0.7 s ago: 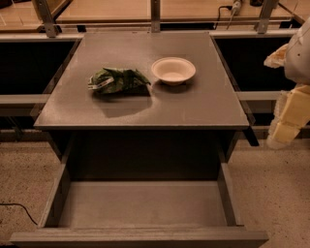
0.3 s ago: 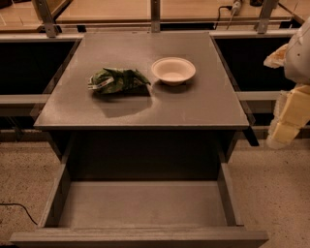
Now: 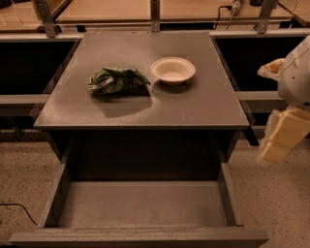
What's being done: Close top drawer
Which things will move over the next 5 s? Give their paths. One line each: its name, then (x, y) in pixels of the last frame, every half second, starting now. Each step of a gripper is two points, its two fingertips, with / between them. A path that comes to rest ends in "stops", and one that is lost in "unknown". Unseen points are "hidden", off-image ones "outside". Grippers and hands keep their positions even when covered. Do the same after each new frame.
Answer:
grey top drawer: (142, 198) (142, 198) (142, 198) (142, 198) (142, 198) (142, 198) (142, 198) (142, 198) (142, 197) (142, 193) (143, 187)
robot gripper with yellow fingers: (259, 72)/(262, 161) (225, 129)/(224, 179) (211, 170)/(209, 197) (206, 202)/(205, 215) (205, 213)/(204, 221) (201, 228)/(200, 237) (198, 238)/(197, 245) (194, 245)/(193, 246) (187, 246)/(187, 246) (180, 242)/(180, 246) (177, 234)/(176, 242)

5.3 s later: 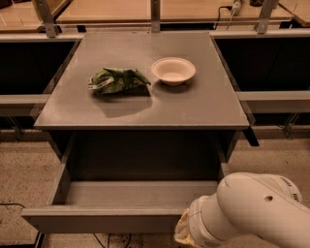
grey top drawer: (143, 183) (143, 179) (143, 170) (143, 162) (144, 157) (144, 155) (144, 151) (145, 147) (145, 143) (145, 141) (145, 140)
robot gripper with yellow fingers: (176, 230)/(175, 237) (175, 221)/(174, 229) (177, 207)/(176, 213) (180, 194)/(179, 200) (181, 186)/(180, 192) (178, 183)/(177, 189) (173, 178)/(172, 183) (166, 174)/(165, 179) (159, 170)/(158, 175) (159, 167)/(158, 172) (163, 165)/(162, 170)

